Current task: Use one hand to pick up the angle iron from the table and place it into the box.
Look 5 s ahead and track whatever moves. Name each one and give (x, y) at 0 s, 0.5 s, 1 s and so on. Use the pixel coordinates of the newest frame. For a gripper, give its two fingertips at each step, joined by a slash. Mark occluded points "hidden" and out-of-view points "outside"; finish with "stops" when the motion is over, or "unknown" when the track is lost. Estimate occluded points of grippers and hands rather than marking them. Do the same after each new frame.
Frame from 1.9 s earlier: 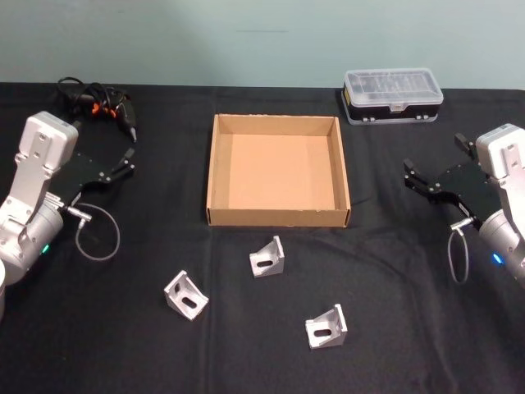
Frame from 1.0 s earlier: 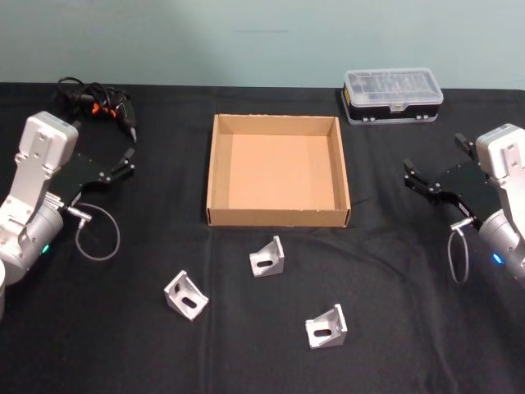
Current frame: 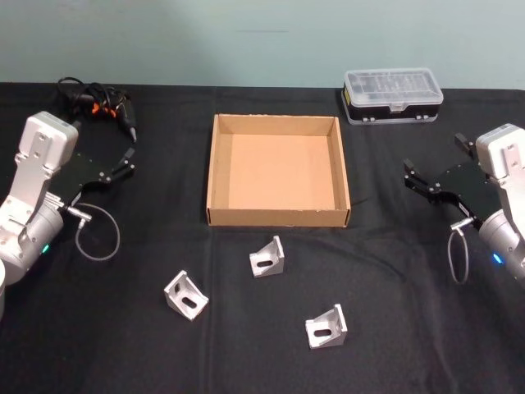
silver metal angle bracket: (327, 328) (327, 328) (327, 328) (327, 328) (327, 328) (327, 328) (327, 328) (327, 328) (327, 328) (327, 309) (323, 211)
robot's right gripper: (408, 164)/(456, 139) (408, 164)/(456, 139) (401, 168)/(444, 140) (377, 273)/(389, 224) (358, 341)/(354, 280) (344, 353)/(340, 294) (332, 357)/(329, 299) (326, 353)/(325, 297) (325, 343)/(324, 307) (325, 339)/(324, 312) (321, 219)/(328, 195)

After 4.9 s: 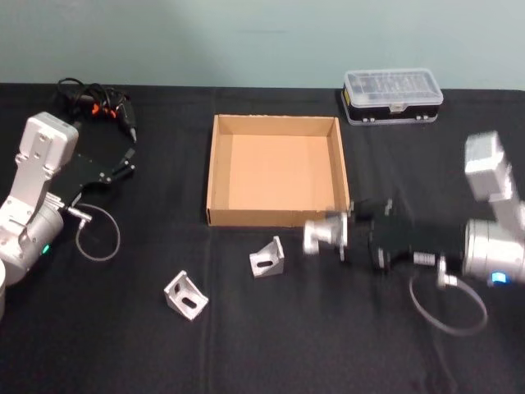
silver metal angle bracket: (326, 234) (312, 121) (277, 123) (270, 142) (272, 158) (273, 164) (272, 170) stops
robot's right gripper: (322, 242)/(328, 216) (304, 126)/(316, 106) (263, 115)/(277, 101) (258, 150)/(272, 137) (259, 160)/(272, 147) (261, 163)/(274, 150) (257, 167)/(278, 146) (254, 168)/(282, 140) (259, 165)/(281, 126) (285, 260)/(295, 205) (282, 283)/(290, 231)

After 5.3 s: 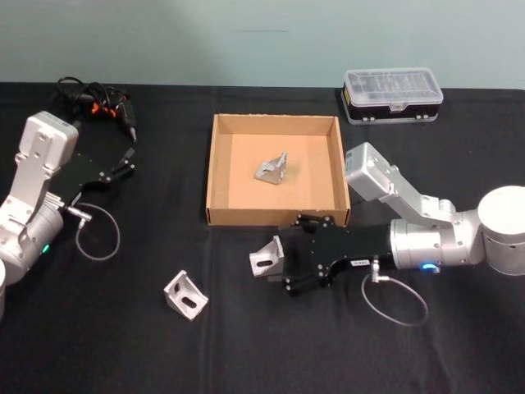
silver metal angle bracket: (268, 259) (268, 259) (268, 259) (268, 259) (268, 260) (268, 261) (265, 234) (280, 151) (300, 109) (306, 122) (305, 139)
robot's right gripper: (273, 282)/(282, 232) (268, 271)/(278, 223) (263, 273)/(273, 227) (258, 278)/(267, 231) (259, 270)/(265, 238) (260, 264)/(264, 243) (257, 245)/(262, 224) (269, 138)/(279, 120) (295, 95)/(308, 83) (293, 119)/(306, 107) (297, 136)/(308, 123)

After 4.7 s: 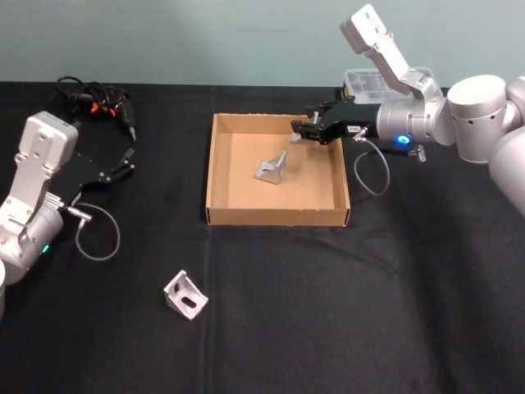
silver metal angle bracket: (306, 131) (304, 144) (306, 152) stops
robot's right gripper: (296, 127)/(308, 115) (294, 140)/(306, 128) (292, 142)/(307, 126) (287, 148)/(313, 120) (288, 141)/(315, 113) (272, 148)/(296, 115) (233, 220)/(245, 172) (189, 274)/(193, 221) (168, 312)/(172, 260) (165, 311)/(173, 261) (168, 313)/(175, 264)

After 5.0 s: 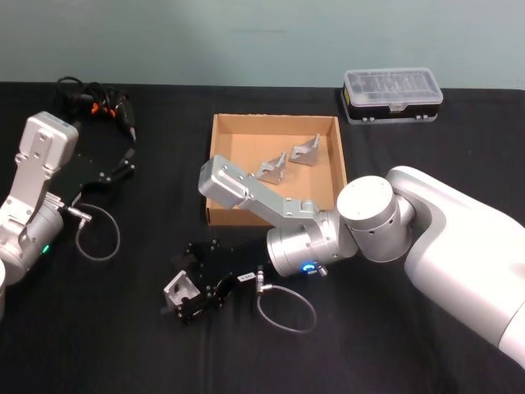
silver metal angle bracket: (185, 295) (185, 295) (185, 295) (185, 295) (183, 272) (226, 185) (268, 176) (311, 167) (311, 174) (311, 181) (312, 187)
robot's right gripper: (168, 313)/(175, 264) (168, 313)/(174, 266) (168, 301)/(172, 276) (169, 300)/(172, 278) (166, 277)/(169, 255) (207, 186)/(215, 168) (267, 159)/(275, 143) (296, 166)/(305, 150) (300, 180)/(308, 164) (296, 182)/(305, 167) (295, 184)/(306, 165)

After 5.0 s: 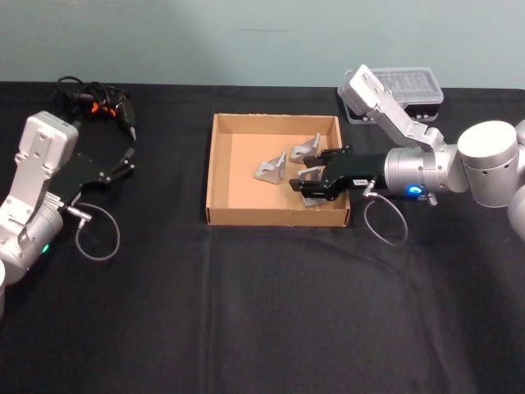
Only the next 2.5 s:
robot's right gripper: (295, 184)/(306, 165) (291, 192)/(311, 158) (283, 177)/(304, 140) (326, 139)/(352, 102) (354, 159)/(382, 124) (354, 158)/(382, 122)

